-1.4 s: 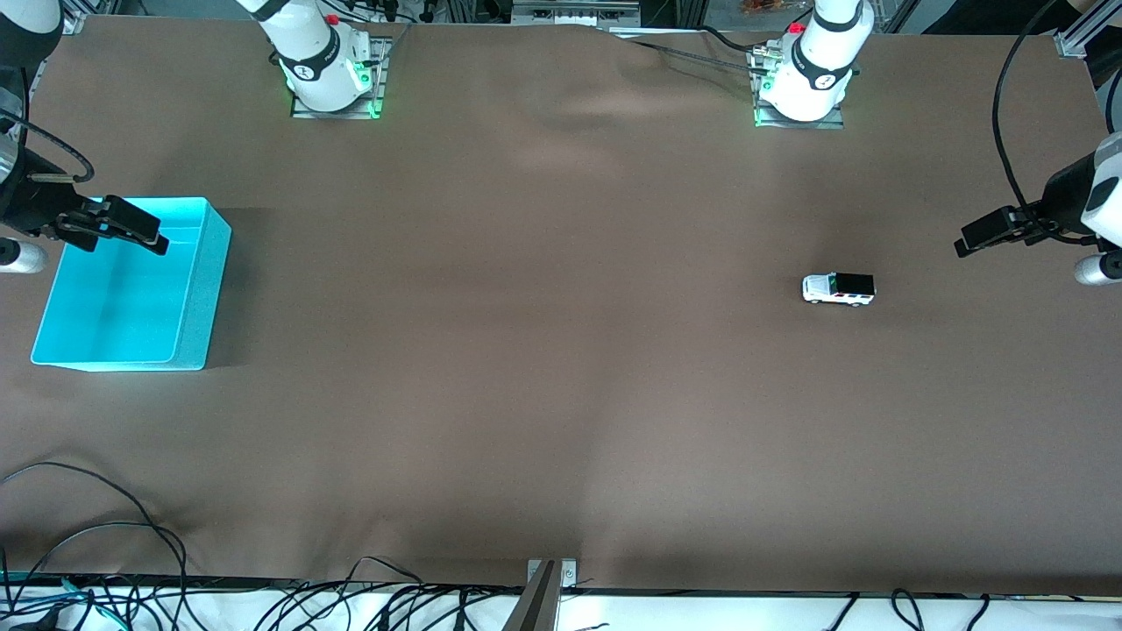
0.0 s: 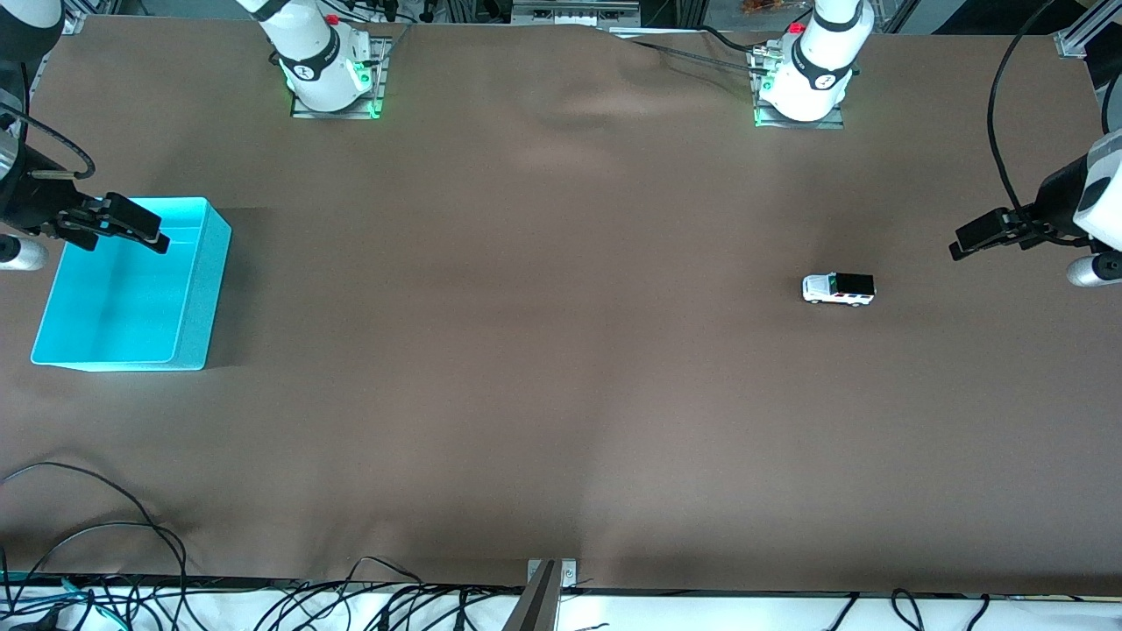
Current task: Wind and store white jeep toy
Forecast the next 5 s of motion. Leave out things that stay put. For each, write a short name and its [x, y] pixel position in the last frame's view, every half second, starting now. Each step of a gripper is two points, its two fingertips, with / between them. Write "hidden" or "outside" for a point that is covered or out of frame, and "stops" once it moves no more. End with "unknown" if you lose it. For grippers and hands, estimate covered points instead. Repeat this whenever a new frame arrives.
robot's left gripper: [955, 253]/[1018, 243] [942, 252]/[1006, 244] [947, 256]/[1013, 247] [939, 262]/[999, 243] [934, 279]/[975, 236] [921, 297]/[940, 241] [897, 307]/[899, 253] [879, 308]/[873, 259] [872, 309]/[863, 265] [859, 306]/[854, 263] [853, 308]/[847, 268]

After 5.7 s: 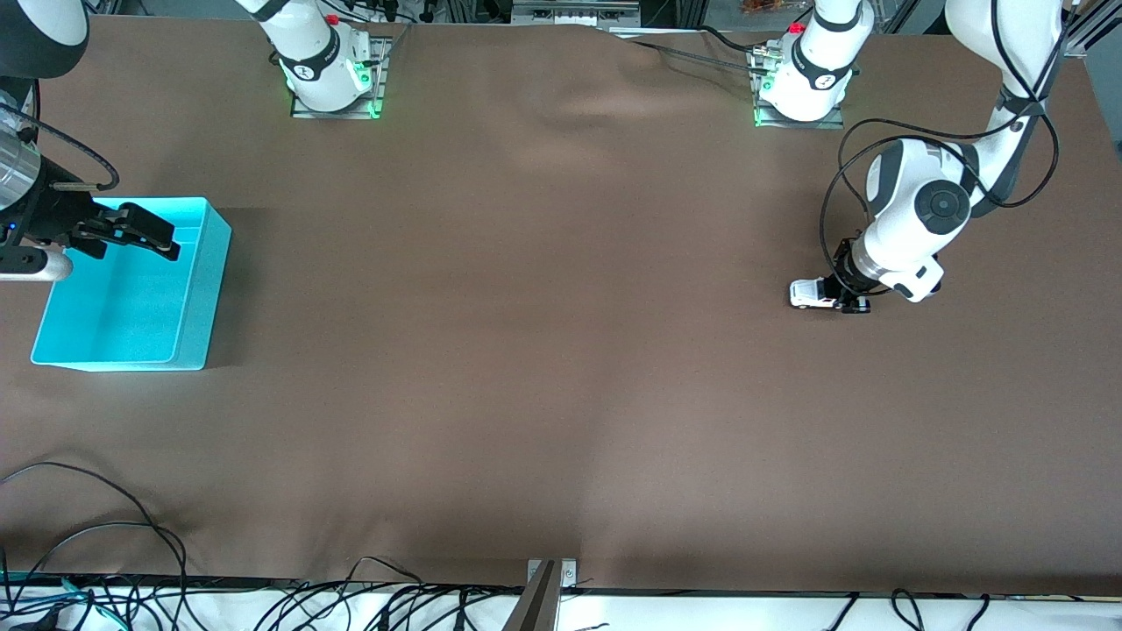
white toy jeep: [826, 294] [781, 290] [765, 286] [779, 290] [810, 293] [823, 294] [836, 295] [847, 296] [847, 296] [849, 297] [864, 299]
robot's left gripper: [836, 305]/[833, 282] [787, 299]/[784, 276] [773, 297]/[770, 275] [785, 299]/[781, 277] [819, 303]/[815, 280] [855, 305]/[850, 283] [855, 305]/[850, 283] [855, 305]/[850, 283] [857, 305]/[852, 283] [857, 305]/[852, 283] [884, 308]/[879, 286]

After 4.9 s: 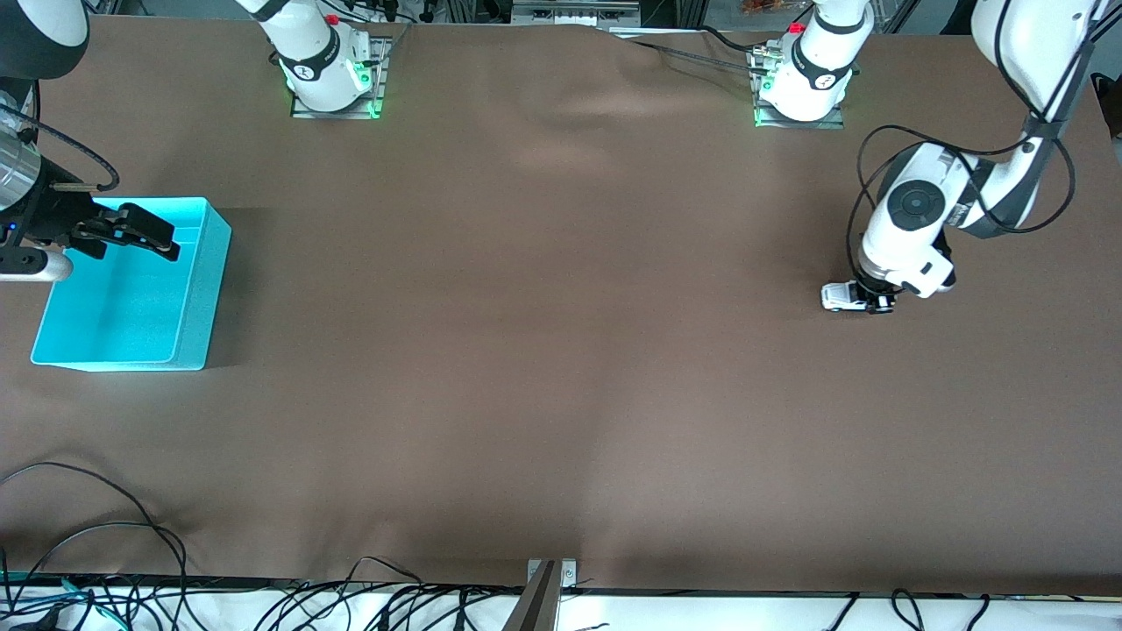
white toy jeep: [857, 298] [892, 301] [897, 301] [864, 299] [767, 293] [634, 287] [464, 282] [287, 278] [252, 277] stops
robot's left gripper: [870, 307]/[865, 285] [906, 310]/[902, 288] [920, 315]/[915, 289] [934, 335]/[925, 293] [959, 337]/[957, 291] [998, 345]/[1008, 294] [1038, 335]/[1071, 289] [1046, 323]/[1098, 289] [1021, 322]/[1080, 298] [1007, 310]/[1072, 293] [995, 305]/[1060, 289]

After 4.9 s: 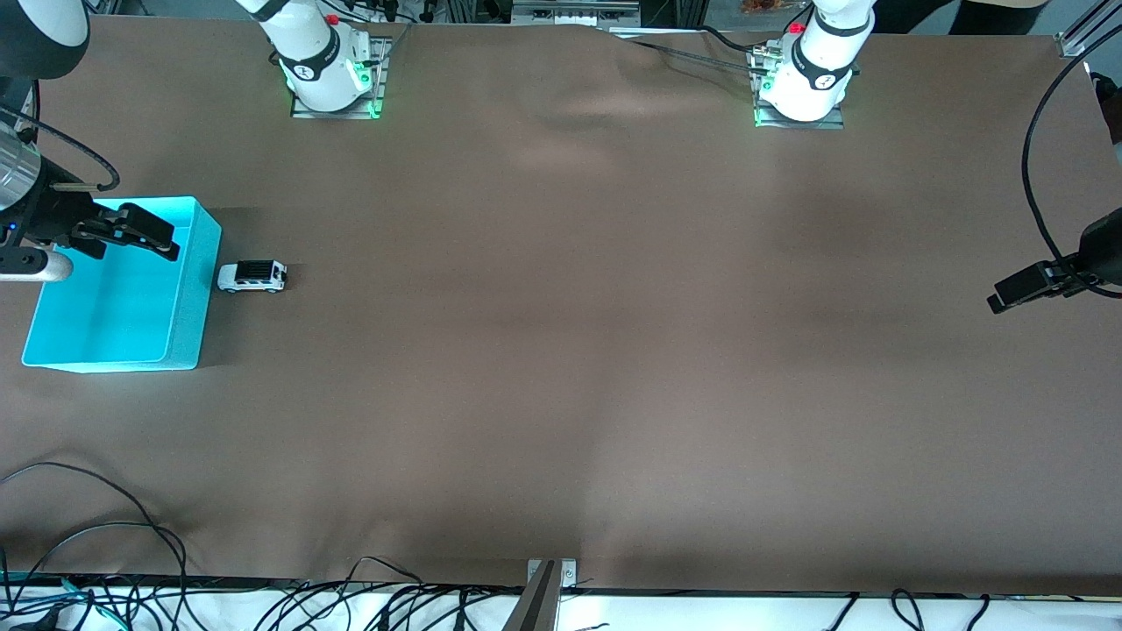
robot's left gripper: [994, 304]/[1059, 289] [995, 302]/[1060, 286] [986, 291]/[1051, 274] [975, 274]/[1041, 259] [979, 257]/[1044, 248] [975, 243]/[1043, 237] [922, 211]/[992, 213] [914, 226]/[982, 227] [933, 229]/[1000, 227] stops
robot's right gripper: [106, 253]/[173, 254] [107, 250]/[173, 255] [113, 247]/[177, 253] [127, 251]/[190, 257] [170, 264]/[227, 269] [205, 277]/[257, 281] [210, 271]/[260, 278] [225, 265]/[267, 282] [222, 252]/[254, 281] [235, 247]/[255, 282] [236, 245]/[249, 281]

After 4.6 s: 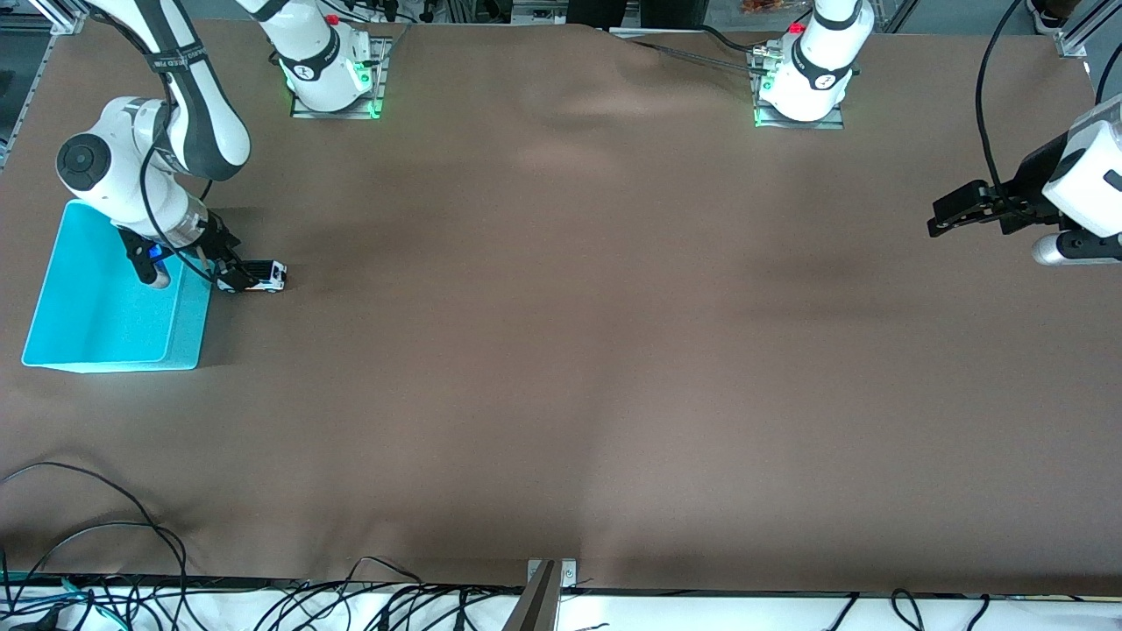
white toy jeep: [252, 277] [252, 277] [252, 277] [252, 277] [249, 277] [247, 279] [254, 277] [237, 272] [167, 266] [150, 264] [146, 262]
robot's right gripper: [235, 246]/[252, 282] [237, 246]/[248, 283] [244, 252]/[254, 289] [249, 254]/[257, 291] [252, 264]/[256, 287] [251, 268]/[255, 288] [257, 264]/[263, 286] [231, 257]/[249, 274] [154, 251]/[179, 262] [112, 252]/[141, 259] [130, 248]/[157, 253]

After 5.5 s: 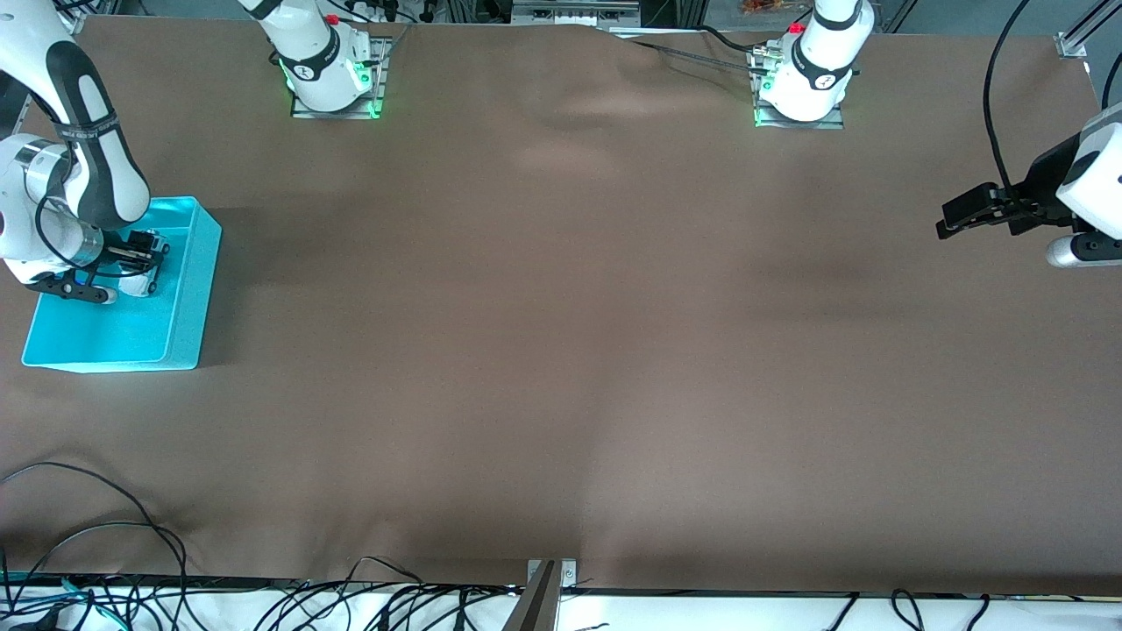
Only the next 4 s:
robot's right gripper: [132, 253]/[157, 258] [133, 252]/[158, 259] [135, 251]/[169, 260] [100, 245]/[149, 259] [86, 235]/[140, 249] [89, 219]/[139, 240] [90, 219]/[145, 237] [88, 206]/[151, 218] [101, 206]/[168, 209]

